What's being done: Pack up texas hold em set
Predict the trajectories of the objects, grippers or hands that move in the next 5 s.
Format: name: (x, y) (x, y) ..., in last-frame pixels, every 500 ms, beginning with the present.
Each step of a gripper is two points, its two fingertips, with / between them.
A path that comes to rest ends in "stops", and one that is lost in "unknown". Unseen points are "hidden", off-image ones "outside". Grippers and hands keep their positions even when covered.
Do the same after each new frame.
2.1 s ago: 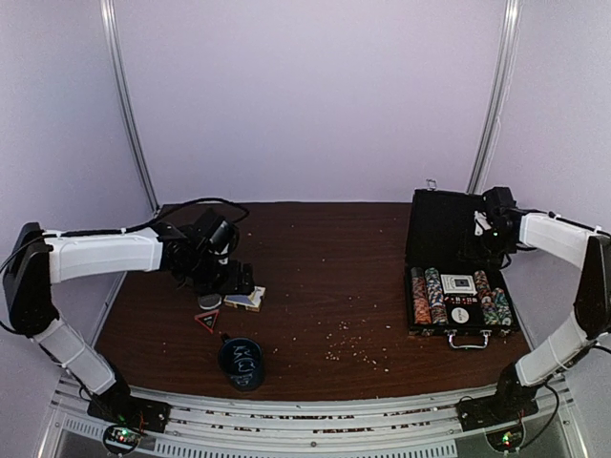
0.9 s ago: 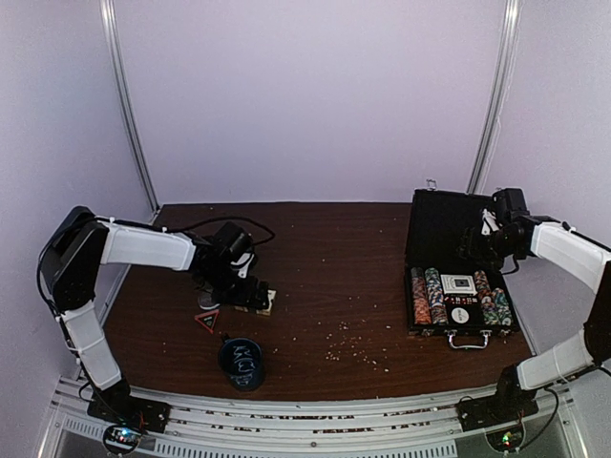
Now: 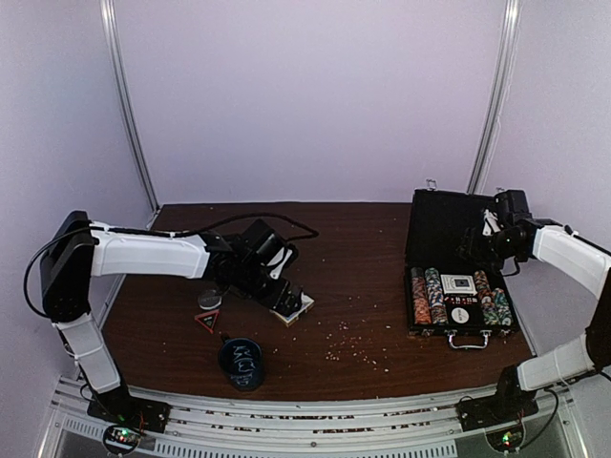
blue and yellow card box: (292, 307) (293, 305) (297, 302) (318, 291) (353, 282) (372, 285) (415, 291) (459, 296) (464, 305) (457, 305) (442, 298)
black poker case: (461, 264) (461, 264) (461, 264) (461, 264) (461, 264) (461, 264) (461, 264) (461, 264) (461, 264) (460, 263) (450, 256)
robot's left gripper: (268, 294)/(299, 308) (272, 303)/(300, 321) (277, 307)/(296, 320) (298, 295)/(318, 308) (330, 288)/(351, 303) (335, 288)/(356, 302) (320, 278)/(352, 294) (263, 283)/(296, 291) (255, 280)/(289, 284) stops
robot's right gripper: (454, 250)/(474, 260) (454, 251)/(475, 260) (453, 251)/(473, 261) (411, 257)/(427, 270) (373, 256)/(387, 274) (352, 276)/(361, 286) (367, 267)/(370, 270) (468, 269)/(473, 272) (471, 293)/(476, 295) (463, 296)/(468, 298) (446, 289)/(450, 291)

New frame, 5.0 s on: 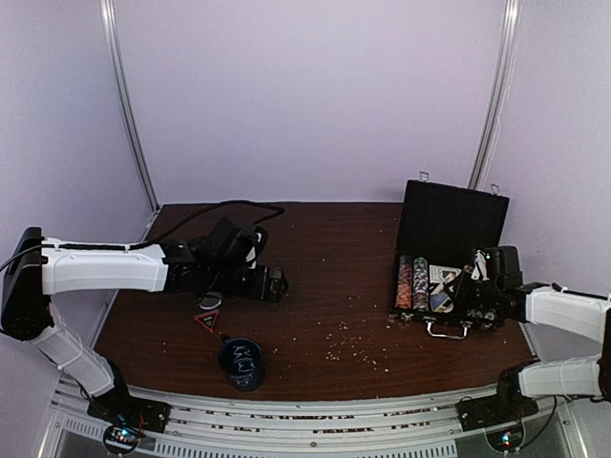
robot's left gripper: (253, 282)/(286, 286) (250, 282)/(284, 285) (247, 282)/(281, 285) (238, 280)/(272, 280) (235, 281)/(269, 280) (219, 282)/(253, 280) (192, 297)/(227, 291) (184, 302)/(219, 294) (195, 302)/(225, 300) (199, 301)/(224, 300) (213, 298)/(234, 298)
robot's right gripper: (444, 288)/(448, 290) (432, 291)/(447, 299) (451, 277)/(469, 285) (449, 295)/(460, 300) (446, 301)/(454, 305) (444, 280)/(455, 284) (442, 295)/(451, 298) (440, 286)/(451, 290) (439, 275)/(451, 280) (437, 271)/(450, 277) (421, 268)/(432, 275)

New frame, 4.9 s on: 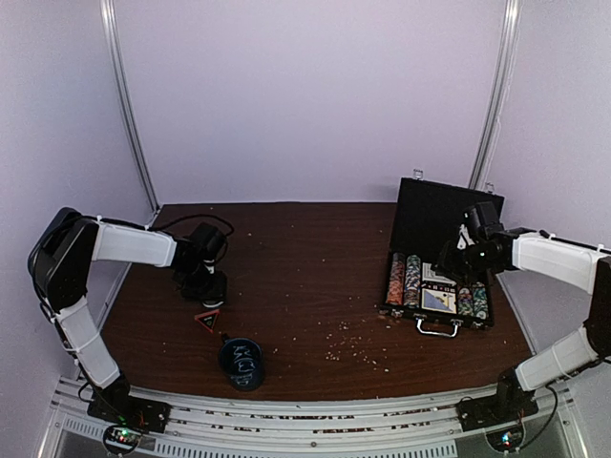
clear round dealer button: (213, 299) hidden hidden hidden (411, 254) (437, 256) (438, 261) (438, 265) stops
robot's left gripper: (204, 298)/(225, 298) (289, 279)/(310, 285) (326, 287)/(345, 295) (331, 289)/(350, 299) (300, 277)/(331, 288) (200, 298)/(232, 290) (202, 310)/(233, 299) (196, 318)/(228, 305) (193, 328)/(225, 315) (201, 315)/(234, 307) (200, 313)/(233, 307)
robot's right gripper: (432, 267)/(444, 274) (378, 278)/(391, 287) (356, 271)/(367, 285) (336, 286)/(341, 292) (365, 271)/(367, 272) (436, 254)/(437, 255) (436, 258)/(438, 259) (443, 258)/(458, 265) (451, 245)/(468, 253) (454, 243)/(471, 251) (453, 254)/(471, 262)

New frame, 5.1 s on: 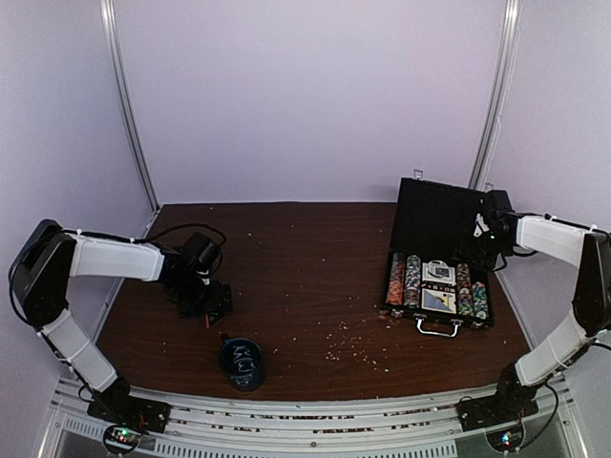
red and black triangular marker: (212, 316) (212, 316) (212, 316) (213, 314) hidden hidden hidden (362, 281) (448, 281) (445, 296) (440, 299)
robot's left gripper: (199, 314)/(231, 309) (200, 315)/(230, 313) (201, 315)/(230, 313) (206, 313)/(228, 312) (266, 280)/(289, 283) (324, 286)/(344, 296) (334, 289)/(353, 300) (314, 276)/(345, 290) (197, 269)/(230, 264) (194, 282)/(226, 277) (198, 282)/(230, 276)
robot's right gripper: (453, 255)/(470, 263) (452, 254)/(469, 263) (452, 254)/(469, 263) (451, 253)/(468, 262) (403, 261)/(418, 271) (351, 276)/(363, 290) (327, 287)/(337, 298) (351, 280)/(352, 282) (442, 275)/(444, 277) (438, 291)/(439, 293) (435, 296)/(443, 302)

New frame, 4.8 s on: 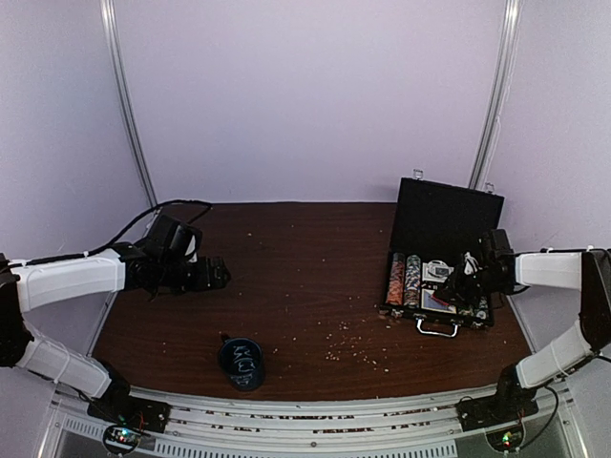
black poker case: (442, 254) (442, 254) (442, 254) (442, 254) (442, 254) (440, 253) (432, 264) (418, 287) (418, 287) (381, 281) (348, 276)
robot's left gripper: (198, 282)/(229, 276) (196, 283)/(227, 276) (194, 281)/(225, 274) (195, 259)/(226, 251) (195, 252)/(225, 241) (204, 258)/(233, 249) (211, 251)/(239, 242) (218, 253)/(246, 244) (308, 276)/(338, 273) (303, 279)/(333, 276) (264, 263)/(295, 255)
robot's right gripper: (435, 294)/(440, 298) (445, 284)/(460, 292) (459, 250)/(481, 262) (497, 230)/(511, 250) (495, 186)/(508, 205) (488, 173)/(495, 190) (476, 183)/(483, 198) (468, 225)/(479, 242) (469, 284)/(485, 302) (436, 277)/(451, 290) (368, 248)/(385, 258)

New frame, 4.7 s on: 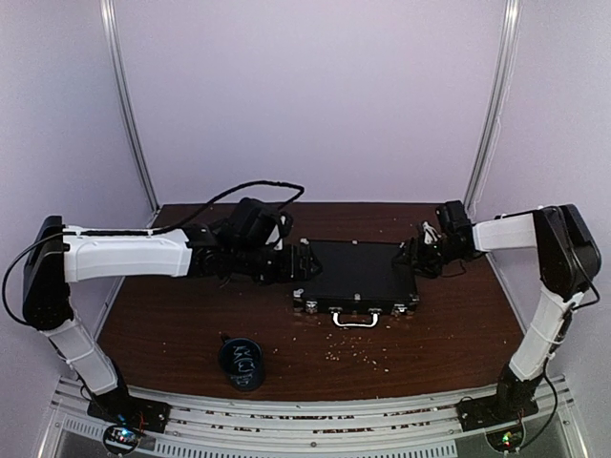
black poker case: (356, 277) (340, 275) (330, 273) (366, 273) (370, 273) (370, 273) (370, 273) (373, 276) (377, 284) (368, 286) (343, 289)
robot's left gripper: (290, 273)/(321, 268) (238, 266)/(268, 257) (265, 295)/(293, 290) (324, 320)/(348, 324) (283, 226)/(305, 225) (291, 238)/(309, 236) (308, 249)/(324, 246) (319, 260)/(334, 259) (324, 288)/(337, 288) (304, 255)/(320, 254) (293, 250)/(310, 245)
robot's right gripper: (393, 261)/(409, 271) (378, 244)/(397, 256) (393, 244)/(412, 259) (416, 256)/(438, 271) (430, 275)/(448, 291) (436, 271)/(449, 285) (438, 280)/(451, 291) (452, 269)/(465, 285) (436, 266)/(449, 281) (416, 255)/(427, 265) (368, 252)/(381, 260)

